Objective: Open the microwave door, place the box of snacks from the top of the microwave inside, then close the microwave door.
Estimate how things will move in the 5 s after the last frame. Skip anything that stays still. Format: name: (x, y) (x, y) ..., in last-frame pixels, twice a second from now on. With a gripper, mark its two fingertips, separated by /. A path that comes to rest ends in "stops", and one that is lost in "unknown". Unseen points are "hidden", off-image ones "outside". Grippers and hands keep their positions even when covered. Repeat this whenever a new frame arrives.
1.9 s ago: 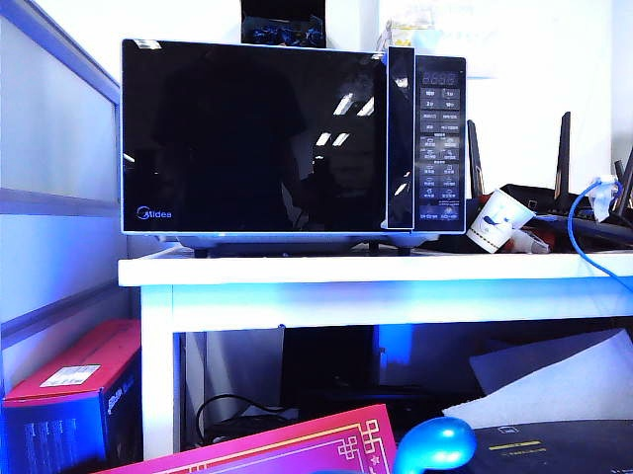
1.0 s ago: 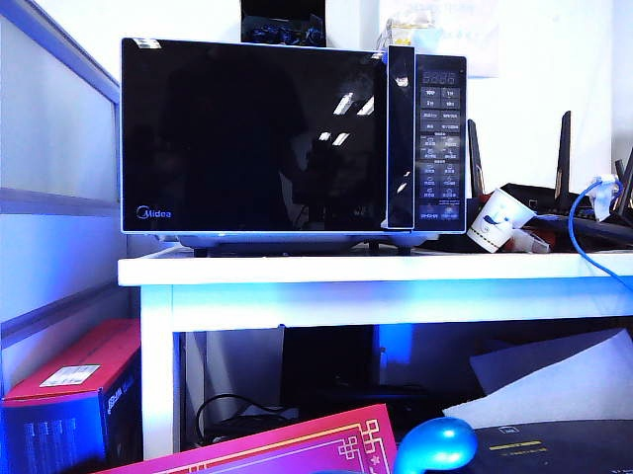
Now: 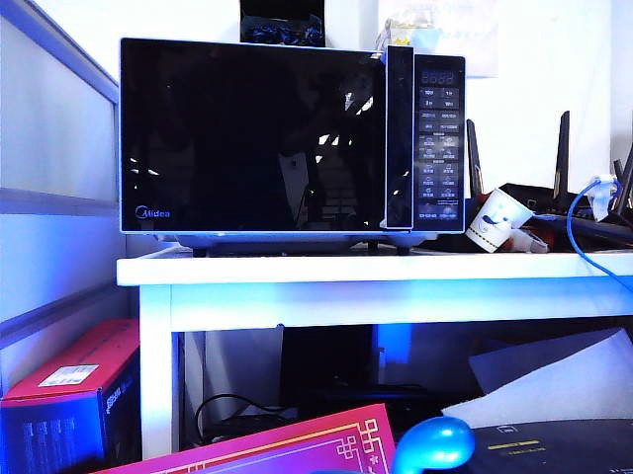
robot's right gripper: outside outside outside (422, 44)/(422, 44) (422, 49)/(422, 49) (387, 55)/(444, 60) (381, 93)/(431, 97) (380, 102)/(429, 106) (375, 110)/(422, 114) (384, 114)/(411, 116) (387, 114)/(408, 116)

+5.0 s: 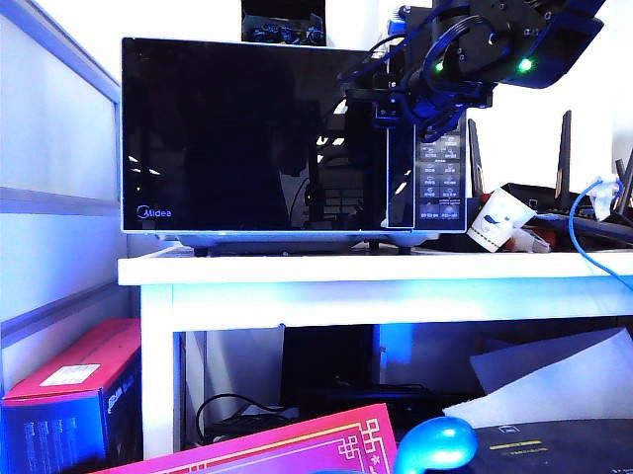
robot's right gripper: (387, 114)/(408, 116) (387, 114)/(409, 116) (391, 110)/(413, 111) (365, 90)/(419, 94) (386, 31)/(442, 32) (415, 4)/(463, 18) (426, 8)/(463, 31) (405, 39)/(433, 69) (396, 45)/(422, 77) (386, 22)/(405, 62) outside/(393, 50)

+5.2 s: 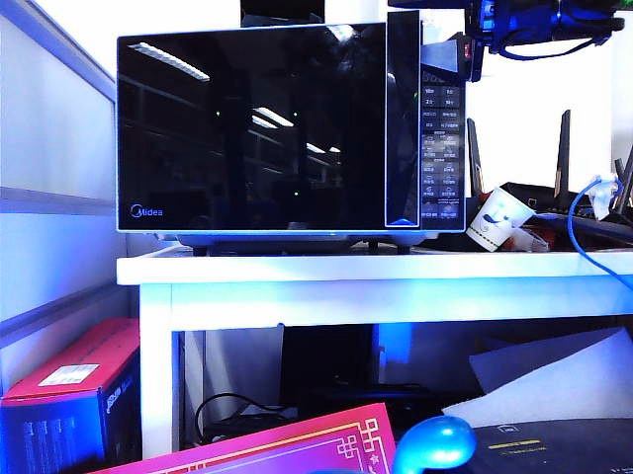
black microwave door: (269, 127) (268, 125) (269, 128) (269, 129) (269, 129) (269, 128) (266, 120) (257, 118) (253, 118) (229, 118) (179, 118)
robot's left gripper: outside (252, 36)/(252, 36) (255, 43)/(255, 43) (260, 42)/(260, 42) (264, 41)/(264, 41) (265, 41)/(265, 41) outside outside outside (259, 0)/(259, 0) (261, 15)/(261, 15)
robot's right gripper: outside/(392, 48) outside/(396, 39) outside/(447, 8) (445, 4)/(467, 29) (427, 61)/(462, 72) (412, 59)/(446, 71) (388, 39)/(413, 59) (379, 0)/(393, 33) outside/(369, 21) outside/(330, 5) outside

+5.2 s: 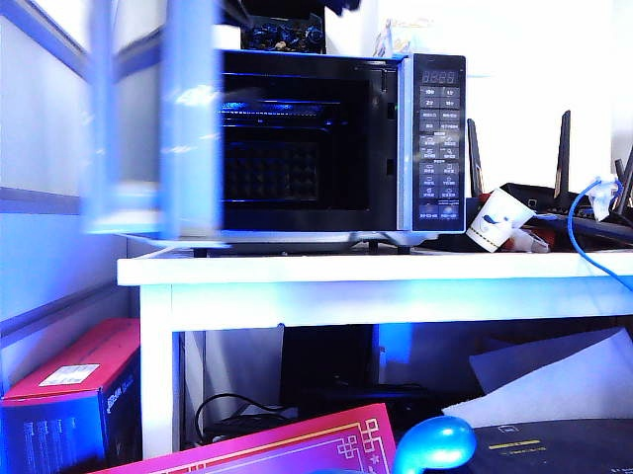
black microwave door: (154, 118) (90, 120) (68, 120) stops
robot's left gripper: (259, 35)/(259, 35) (256, 63)/(256, 63) (262, 69)/(262, 69) (262, 80)/(262, 80) (262, 78)/(262, 78) stops
robot's right gripper: outside outside outside outside outside outside/(439, 9) (383, 26)/(435, 34) (381, 40)/(432, 45) (385, 43)/(428, 46) (388, 45)/(423, 47) (388, 39)/(425, 42)

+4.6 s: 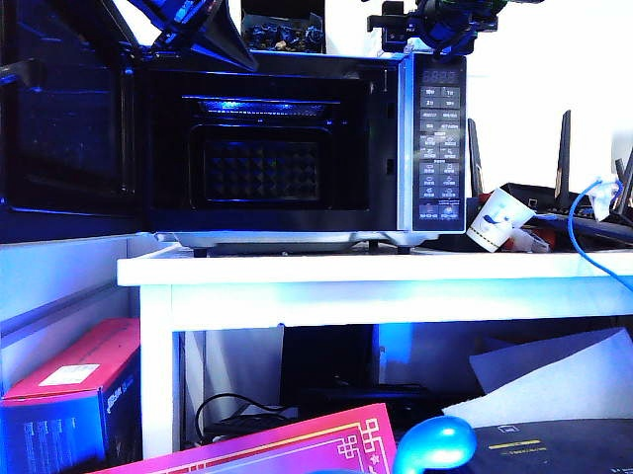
white snack box: (408, 36) (407, 32) (407, 30) (407, 29) (407, 21) (407, 3) (385, 5) (366, 7) (365, 24) (363, 56) (334, 113)
robot's right gripper: (388, 45)/(423, 47) (389, 35)/(426, 37) (391, 32)/(426, 34) (394, 33)/(425, 35) (398, 7)/(430, 10) outside outside outside outside (366, 23)/(394, 37) (326, 97)/(353, 107)

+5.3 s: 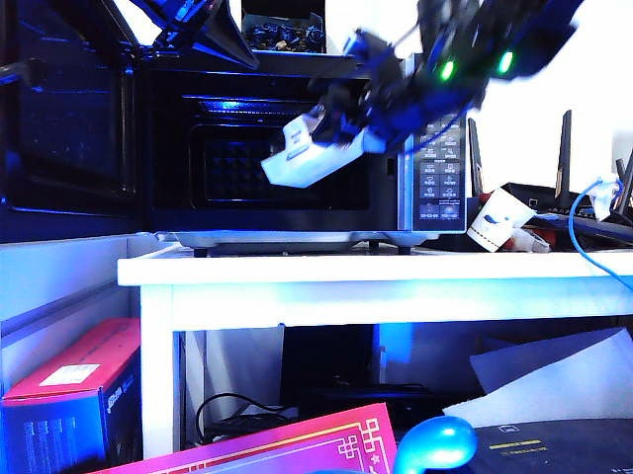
white snack box: (316, 147) (303, 159) (289, 161) (279, 174) (262, 179) (264, 181) (282, 182) (287, 189) stops
robot's right gripper: (312, 135)/(339, 142) (295, 148)/(324, 152) (284, 154)/(312, 158) (273, 172)/(300, 175) (218, 176)/(244, 179) (252, 174)/(280, 175) (279, 177)/(306, 177) (264, 172)/(311, 174) (265, 155)/(311, 155) (278, 127)/(327, 130) (306, 152)/(307, 152)

